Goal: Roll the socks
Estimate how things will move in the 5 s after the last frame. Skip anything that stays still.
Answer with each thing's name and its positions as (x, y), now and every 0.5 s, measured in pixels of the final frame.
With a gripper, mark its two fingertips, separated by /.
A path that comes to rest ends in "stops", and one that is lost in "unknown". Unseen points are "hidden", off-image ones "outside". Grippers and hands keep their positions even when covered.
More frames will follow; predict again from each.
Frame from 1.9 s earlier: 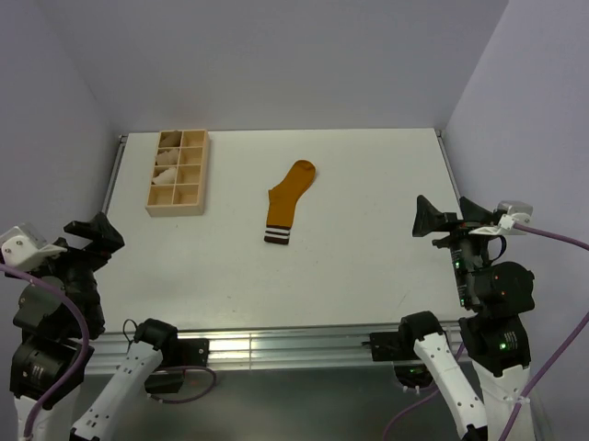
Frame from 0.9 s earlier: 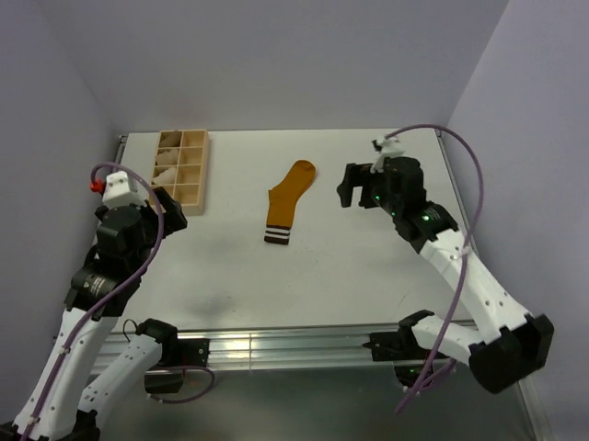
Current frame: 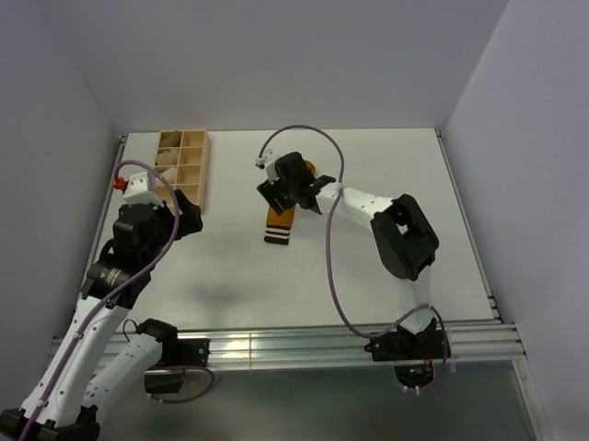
mustard sock with striped cuff: (288, 199) (288, 199) (292, 201) (300, 208) (304, 212) stops
robot's left gripper: (166, 216)/(198, 207) (178, 214)/(208, 207) (201, 213)/(229, 207) (218, 216)/(246, 212) (212, 213)/(241, 211) (211, 214)/(239, 213) (211, 214)/(239, 213) (211, 215)/(239, 213) (211, 215)/(239, 213) (213, 216)/(242, 215) (231, 235)/(255, 228)
robot's right gripper: (272, 206)/(286, 193) (278, 222)/(288, 213) (282, 226)/(292, 219) (290, 232)/(301, 226) (286, 235)/(299, 225) (289, 260)/(298, 249) (292, 260)/(300, 249) (289, 258)/(295, 249) (289, 254)/(291, 252) (284, 253)/(284, 252) (281, 252)/(281, 252)

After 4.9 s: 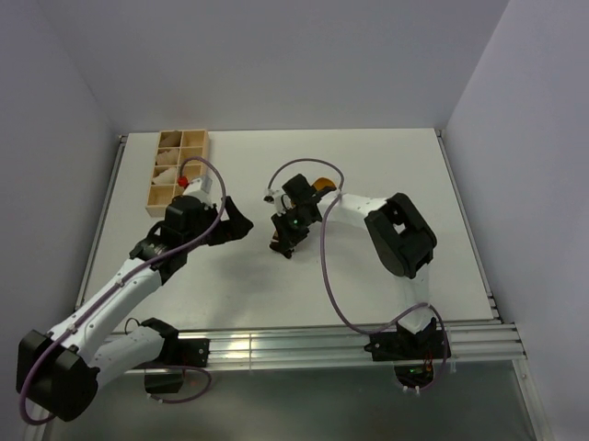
robot's left gripper: (226, 229)/(251, 224) (251, 248)/(270, 239) (266, 248)/(276, 241) (269, 246)/(276, 242) (264, 245)/(275, 237) (258, 251)/(265, 246) (262, 250)/(265, 248) (265, 245)/(267, 245) (271, 241)/(272, 240) stops
robot's right gripper: (281, 252)/(282, 251) (279, 252)/(279, 252) (278, 252)/(278, 252) (278, 252)/(278, 252) (277, 252)/(278, 252) (275, 254)/(275, 254) (274, 253)/(274, 254) (274, 253)/(274, 254) (273, 253)/(274, 254) (273, 249)/(280, 249) (292, 240)/(301, 237)

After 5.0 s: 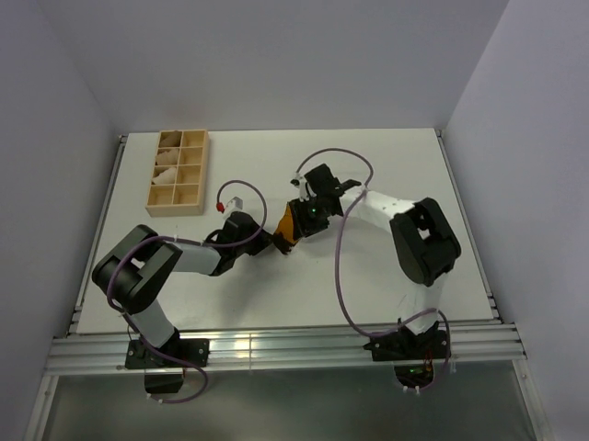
mustard sock with striped cuff: (305, 213) (305, 213) (305, 213) (305, 213) (305, 213) (305, 213) (304, 213) (303, 212) (298, 216) (293, 220) (293, 220)
robot's left gripper: (273, 238)/(274, 238) (274, 238)/(274, 238) (272, 239)/(272, 239) (271, 240)/(271, 240) (271, 240)/(271, 240) (271, 240)/(271, 240) (269, 241)/(270, 240) (259, 246)/(265, 241) (251, 246)/(259, 241) (248, 254)/(255, 249) (251, 255)/(257, 251)
robot's right gripper: (294, 239)/(304, 236) (291, 243)/(307, 230) (277, 245)/(292, 230) (277, 259)/(290, 244) (275, 258)/(287, 244) (279, 253)/(285, 246) (280, 250)/(281, 249) (277, 242)/(277, 241) (270, 249)/(270, 249) (268, 258)/(268, 258) (269, 257)/(270, 257)

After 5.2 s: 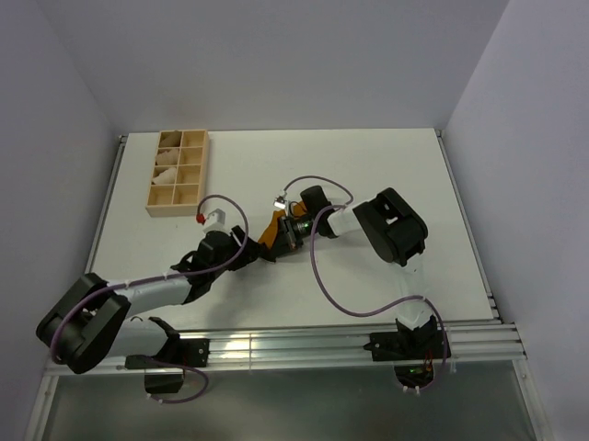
robot's left gripper: (248, 253)/(262, 246) (251, 247)/(273, 252) (256, 250)/(269, 252) (260, 246)/(267, 246) (265, 245)/(265, 245) (265, 243)/(265, 243) (267, 242)/(267, 242) stops
robot's right gripper: (269, 256)/(269, 256) (272, 257)/(273, 257) (274, 258)/(274, 258) (274, 258)/(274, 258) (274, 258)/(275, 258) (283, 252)/(292, 250) (288, 261)/(301, 249) (287, 272)/(298, 259) (277, 269)/(285, 256) (274, 264)/(281, 253) (272, 259)/(277, 251)

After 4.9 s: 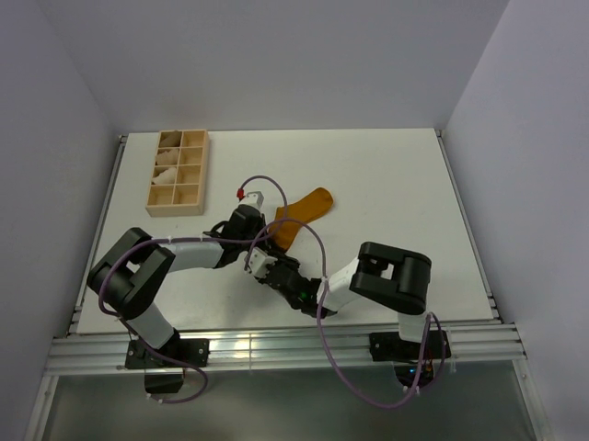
mustard sock with striped cuff: (298, 218) (298, 218) (297, 217) (293, 216) (285, 218) (277, 227) (276, 229) (277, 228) (278, 227) stops
robot's left gripper: (270, 241)/(270, 241) (270, 241)/(270, 241) (270, 241)/(270, 241) (254, 241)/(260, 239) (229, 241)/(245, 234) (231, 255)/(243, 247) (231, 262)/(241, 251) (240, 254)/(246, 247) (243, 251)/(243, 251) stops
robot's right gripper: (273, 261)/(279, 252) (273, 255)/(275, 253) (273, 253)/(273, 253) (268, 249)/(268, 249) (260, 248)/(260, 248) (255, 261)/(255, 261) (253, 258)/(253, 258) (249, 256)/(249, 256) (248, 256)/(249, 257) (255, 243)/(266, 238) (263, 268)/(273, 256)

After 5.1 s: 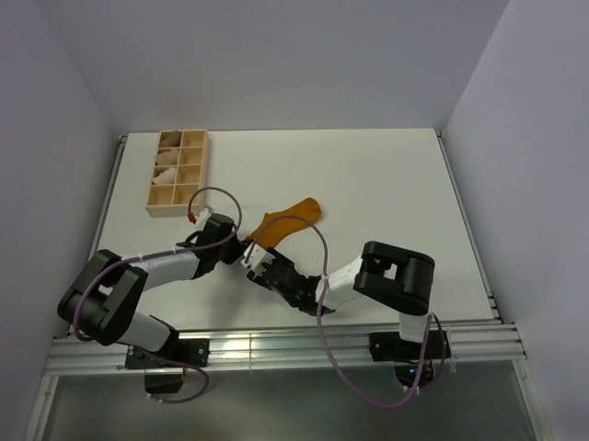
robot's left gripper: (247, 247)/(247, 247) (248, 248)/(248, 248) (248, 248)/(248, 248) (247, 249)/(250, 247) (235, 252)/(248, 238) (230, 253)/(242, 238) (235, 254)/(247, 241) (240, 255)/(250, 245) (246, 258)/(255, 249) (253, 252)/(258, 247) (256, 249)/(258, 247)
robot's right gripper: (261, 268)/(271, 255) (255, 266)/(263, 254) (251, 262)/(255, 256) (254, 258)/(254, 258) (252, 254)/(252, 254) (255, 250)/(255, 250) (260, 252)/(260, 252) (263, 253)/(263, 253) (267, 253)/(267, 253) (266, 255)/(266, 255) (272, 248)/(278, 249)

